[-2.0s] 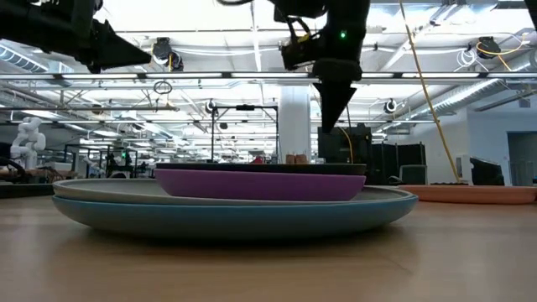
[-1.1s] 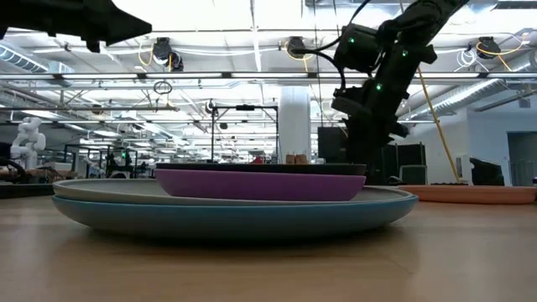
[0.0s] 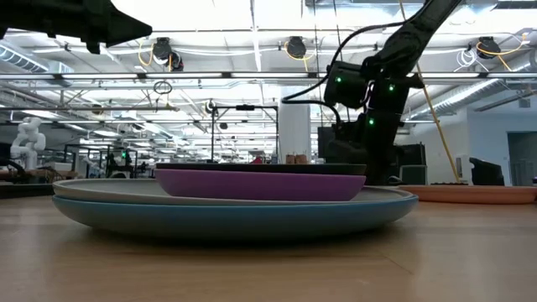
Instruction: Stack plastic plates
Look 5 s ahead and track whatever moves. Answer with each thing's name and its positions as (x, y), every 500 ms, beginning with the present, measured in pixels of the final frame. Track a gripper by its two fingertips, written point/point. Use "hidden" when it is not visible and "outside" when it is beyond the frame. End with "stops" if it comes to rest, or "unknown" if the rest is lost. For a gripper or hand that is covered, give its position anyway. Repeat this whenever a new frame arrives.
small beige plate: hidden hidden (324, 160) (294, 128) (277, 139) (266, 163) (262, 162) stops
robot's right gripper: (348, 188)/(356, 187) (349, 186)/(350, 186) (341, 147)/(341, 147) (314, 115)/(314, 115) (312, 134)/(313, 135) (290, 109)/(296, 114) (299, 117)/(306, 122) (348, 152)/(358, 155) (413, 174)/(425, 173) (405, 175)/(416, 174) (408, 196)/(417, 194)

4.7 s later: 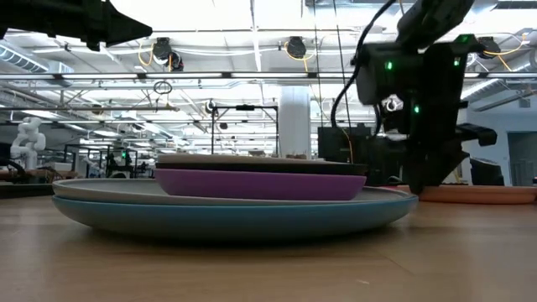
orange plate: (467, 194) (471, 193) (440, 180) (287, 112) (270, 114) hidden hidden hidden hidden (262, 143) (262, 143)
robot's right gripper: (408, 187)/(418, 184) (409, 192)/(413, 191) (380, 168)/(381, 168) (251, 68)/(251, 69) (236, 63)/(238, 66) (236, 55)/(242, 66) (263, 151)/(269, 155) (259, 141)/(264, 146) (264, 101)/(268, 105) (275, 114)/(280, 115) (308, 151)/(312, 151)

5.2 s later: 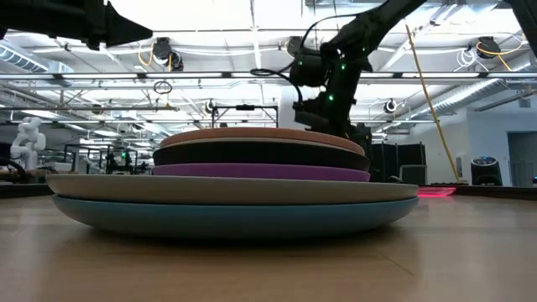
translucent green plate: hidden hidden hidden hidden hidden hidden (267, 109) (268, 86) hidden hidden hidden
robot's left gripper: (150, 33)/(151, 33) (151, 44)/(152, 44) (151, 45)/(152, 44) (151, 46)/(152, 45) (151, 46)/(152, 45) (151, 46)/(152, 45) (151, 46)/(152, 45) (151, 46)/(152, 45) (151, 44)/(152, 43) (150, 43)/(152, 42) (154, 56)/(155, 54)
robot's right gripper: (310, 160)/(316, 160) (317, 168)/(317, 166) (322, 188)/(322, 185) (322, 187)/(322, 187) (320, 184)/(320, 184) (296, 138)/(296, 138) (261, 62)/(261, 62) (279, 23)/(279, 25) (285, 32)/(284, 39) (315, 57)/(312, 60) (305, 58)/(302, 58)

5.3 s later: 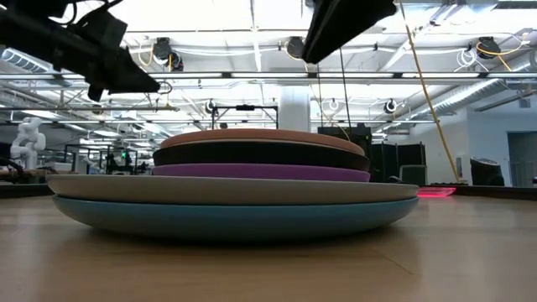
robot's left gripper: (158, 87)/(160, 85) (164, 91)/(166, 89) (187, 88)/(189, 86) (178, 135)/(179, 136) (189, 163)/(189, 164) (183, 178)/(182, 180) (187, 182)/(187, 185) (185, 191)/(185, 194) (186, 192)/(186, 193) (178, 182)/(178, 183) (188, 173)/(187, 173)
robot's right gripper: (304, 53)/(300, 52) (326, 49)/(324, 50) outside (355, 27)/(354, 29) (356, 39)/(355, 41) stops

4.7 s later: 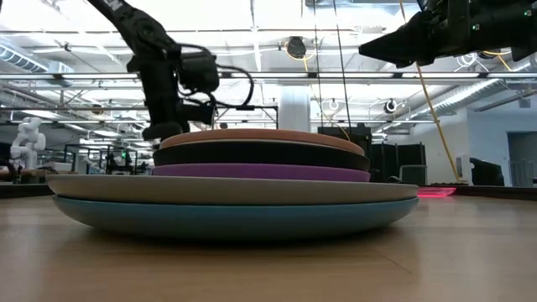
translucent pink plate: hidden hidden hidden hidden hidden hidden (211, 132) (244, 68) (258, 60) (265, 129) hidden
robot's left gripper: (183, 175)/(182, 175) (187, 173)/(186, 174) (191, 171)/(191, 173) (189, 187)/(190, 192) (191, 188)/(191, 189) (188, 185)/(188, 185) (204, 126)/(204, 126) (227, 32)/(227, 32) (230, 22)/(230, 22) (234, 40)/(230, 35) (227, 47)/(221, 43)

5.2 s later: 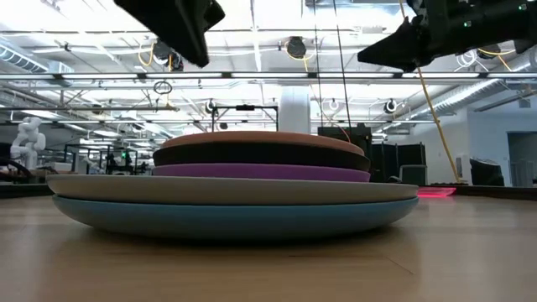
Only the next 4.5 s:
robot's left gripper: (208, 64)/(201, 62) (176, 97)/(168, 97) (162, 96)/(155, 96) (173, 40)/(171, 40) (167, 54)/(166, 54) stops
robot's right gripper: (354, 47)/(354, 49) (354, 52)/(355, 55) (359, 75)/(360, 78) (355, 98)/(357, 100) (332, 82)/(334, 84) (374, 132)/(378, 131) (389, 167)/(393, 166) (382, 174)/(388, 173) (373, 171)/(384, 169) (376, 181)/(387, 179)

